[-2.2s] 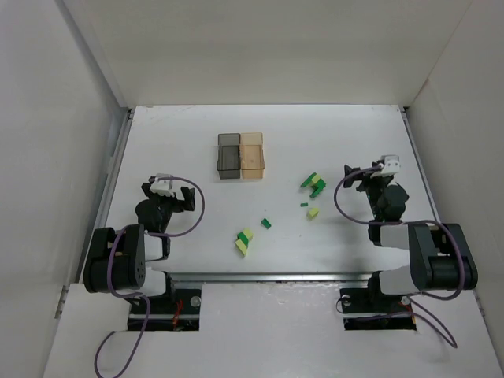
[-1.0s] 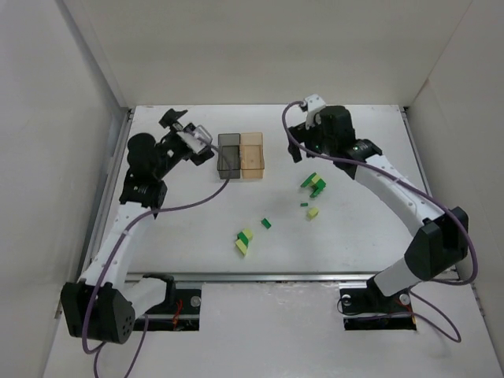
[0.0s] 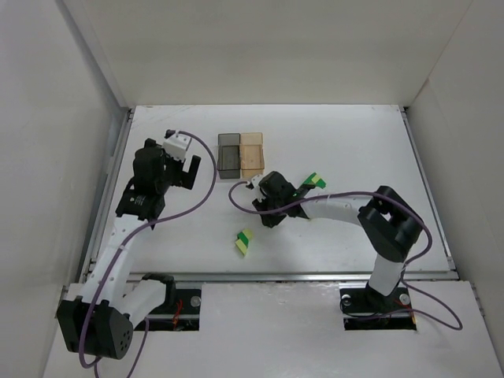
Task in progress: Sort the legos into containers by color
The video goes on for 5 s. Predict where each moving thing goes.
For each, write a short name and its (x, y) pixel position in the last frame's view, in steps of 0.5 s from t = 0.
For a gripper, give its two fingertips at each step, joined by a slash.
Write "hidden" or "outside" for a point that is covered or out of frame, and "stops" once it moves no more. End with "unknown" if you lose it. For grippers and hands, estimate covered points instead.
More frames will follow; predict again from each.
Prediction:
small lime brick: (313, 213) (313, 213) (313, 213) (313, 213) (313, 213) (312, 212) (291, 191) hidden (227, 166) stops
robot's left gripper: (162, 156)/(192, 168) (163, 162)/(193, 171) (164, 162)/(194, 170) (185, 168)/(209, 185) (191, 168)/(215, 186) (193, 171)/(216, 189) (193, 171)/(216, 189) (155, 172)/(184, 170) (152, 172)/(182, 170) (156, 168)/(186, 170) (159, 168)/(189, 171)
robot's right gripper: (264, 223)/(267, 221) (244, 171)/(247, 170) (251, 153)/(262, 151) (272, 162)/(295, 160) (307, 191)/(324, 204) (306, 205)/(317, 216) (311, 206)/(314, 209) (229, 135)/(233, 134) (217, 159)/(235, 152) (243, 206)/(256, 191) (251, 242)/(265, 225)

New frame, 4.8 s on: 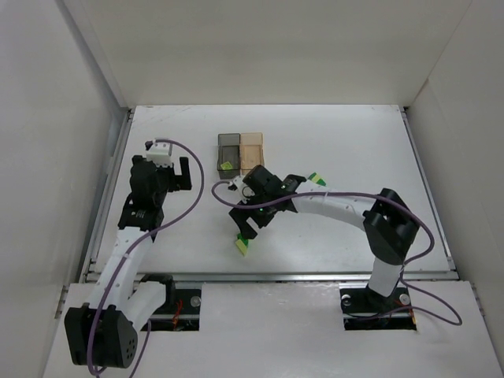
dark green square brick: (243, 239) (243, 239) (243, 239) hidden hidden (238, 186) (242, 158) (244, 150) (243, 152) (244, 156) (245, 159)
long lime brick: (241, 247) (241, 247) (241, 247) (237, 249) (235, 228) (233, 191) (237, 155) (239, 147) (238, 149) (238, 152) (239, 155)
robot's left gripper: (156, 167)/(187, 169) (161, 170)/(191, 175) (152, 171)/(184, 176) (150, 173)/(182, 178) (153, 173)/(184, 179) (173, 167)/(201, 177) (211, 138)/(232, 151) (228, 150)/(241, 159) (231, 153)/(238, 160) (231, 154)/(237, 159) (234, 161)/(237, 163)
robot's right gripper: (244, 237)/(259, 220) (262, 241)/(263, 215) (252, 237)/(239, 215) (246, 247)/(233, 230) (243, 244)/(239, 236) (240, 200)/(243, 191) (245, 162)/(253, 156) (243, 157)/(251, 150) (241, 157)/(248, 149) (241, 161)/(248, 154) (244, 165)/(251, 158)

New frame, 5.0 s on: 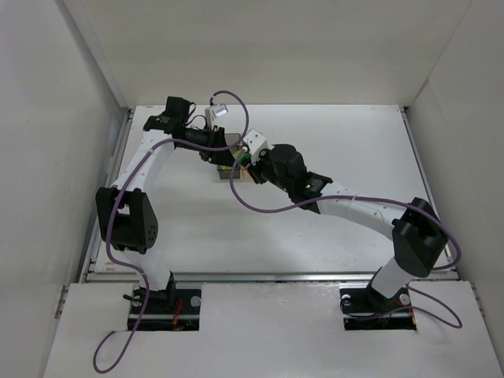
dark green square brick: (245, 159) (244, 152) (237, 147) (229, 145) (223, 142) (229, 146) (248, 158) (248, 162) (252, 161) (249, 142) (250, 155)
long lime brick: (239, 155) (237, 150) (231, 145) (223, 144) (217, 139) (224, 146) (240, 156) (240, 155) (232, 132) hidden (233, 157)
robot's left gripper: (234, 161)/(237, 163) (233, 154)/(237, 156) (225, 151)/(230, 153) (217, 148)/(222, 150) (211, 145)/(217, 147) (214, 147)/(220, 150) (239, 157)/(240, 165) (239, 158)/(241, 166) (226, 134)/(231, 138) (224, 154)/(232, 154) (216, 153)/(234, 153)
robot's right gripper: (244, 165)/(251, 157) (256, 185)/(262, 178) (260, 145)/(266, 142) (243, 145)/(248, 144) (224, 152)/(232, 149) (242, 146)/(255, 135) (243, 170)/(242, 149) (243, 168)/(243, 159) (252, 167)/(254, 160) (248, 142)/(255, 138) (247, 147)/(263, 141)

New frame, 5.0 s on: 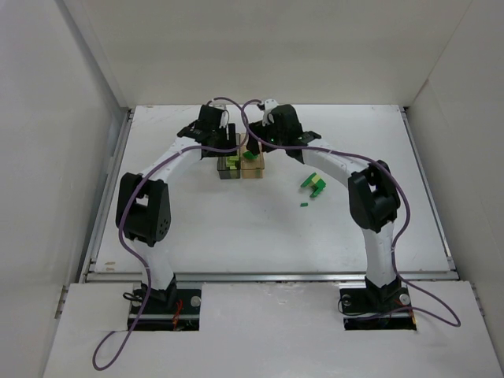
long dark green plate: (308, 180) (308, 180) (308, 180) hidden (302, 176) (291, 165) (267, 168) (262, 169) (261, 169) hidden (242, 152)
lime square brick: (315, 180) (315, 180) hidden hidden hidden hidden hidden hidden hidden (255, 158) (248, 152)
dark green square brick: (320, 185) (320, 185) hidden hidden hidden hidden hidden hidden hidden (265, 176) (270, 180)
dark green plate: (316, 192) (316, 192) (316, 192) (316, 192) hidden hidden (267, 184) (264, 183) (264, 183) (262, 182) (267, 185)
robot's left gripper: (216, 153)/(234, 153) (203, 136)/(224, 139) (208, 136)/(230, 156) (213, 138)/(236, 158) (213, 138)/(235, 158) (236, 148)/(254, 171) (249, 156)/(259, 174) (250, 157)/(258, 173) (253, 161)/(258, 170) (252, 162)/(254, 164) (235, 149)/(237, 150)
robot's right gripper: (247, 147)/(263, 141) (284, 135)/(309, 128) (314, 180)/(332, 168) (310, 194)/(323, 181) (306, 186)/(318, 176) (286, 173)/(298, 161) (264, 182)/(274, 172) (260, 181)/(270, 172) (259, 180)/(268, 170) (258, 176)/(268, 167) (259, 188)/(269, 180)

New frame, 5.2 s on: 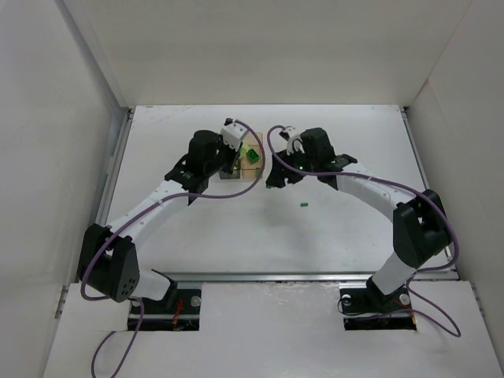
long dark green plate: (242, 152) (246, 152) (250, 143) (259, 131) (261, 134) (247, 126) (242, 130) (248, 150) (250, 160) (250, 165) (250, 165)
lime square brick: (245, 149) (249, 153) (256, 145) (265, 132) (268, 135) (270, 154) (273, 168) (275, 169) (251, 158) (231, 152) (228, 156)
dark green square brick: (272, 182) (305, 185) stops
dark green plate: (270, 186) (301, 189) stops
robot's left gripper: (237, 152)/(239, 153) (242, 156)/(244, 158) (246, 149)/(247, 151) (255, 135)/(256, 137) (256, 141)/(257, 143) (248, 134)/(251, 135) (245, 139)/(247, 140) (241, 152)/(259, 164) (207, 136)/(234, 142) (175, 151)/(205, 149) (181, 151)/(210, 151)
robot's right gripper: (267, 181)/(280, 175) (293, 186)/(310, 183) (290, 144)/(315, 142) (260, 151)/(276, 138) (261, 139)/(269, 133) (261, 143)/(267, 138) (273, 167)/(280, 163) (274, 166)/(282, 162) (258, 150)/(265, 147) (224, 153)/(236, 149) (237, 147)/(259, 141)

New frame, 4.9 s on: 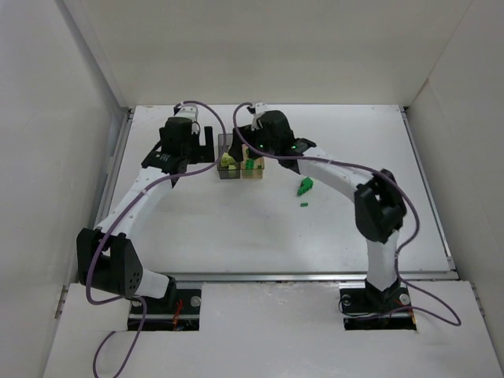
dark green square brick: (306, 183) (306, 183) hidden hidden hidden (269, 155) (265, 153) (265, 151) (268, 150) (286, 144) (280, 146)
dark green plate: (302, 190) (302, 190) (302, 190) (302, 190) (291, 177) (266, 150) (261, 149) (261, 147) (258, 147) (246, 151) (249, 167)
robot's left gripper: (180, 151)/(209, 151) (190, 151)/(219, 153) (195, 150)/(223, 153) (194, 150)/(223, 153) (207, 151)/(228, 159) (237, 142)/(250, 166) (242, 148)/(261, 155) (248, 150)/(261, 151) (256, 153)/(261, 153) (242, 154)/(248, 154) (240, 162)/(256, 164)
robot's right gripper: (230, 152)/(250, 145) (306, 174)/(328, 186) (294, 187)/(311, 200) (297, 189)/(305, 195) (296, 184)/(299, 185) (264, 164)/(266, 162) (261, 162)/(264, 161) (259, 159)/(262, 158) (261, 161)/(264, 160) (284, 158)/(287, 158) (278, 157)/(281, 157)

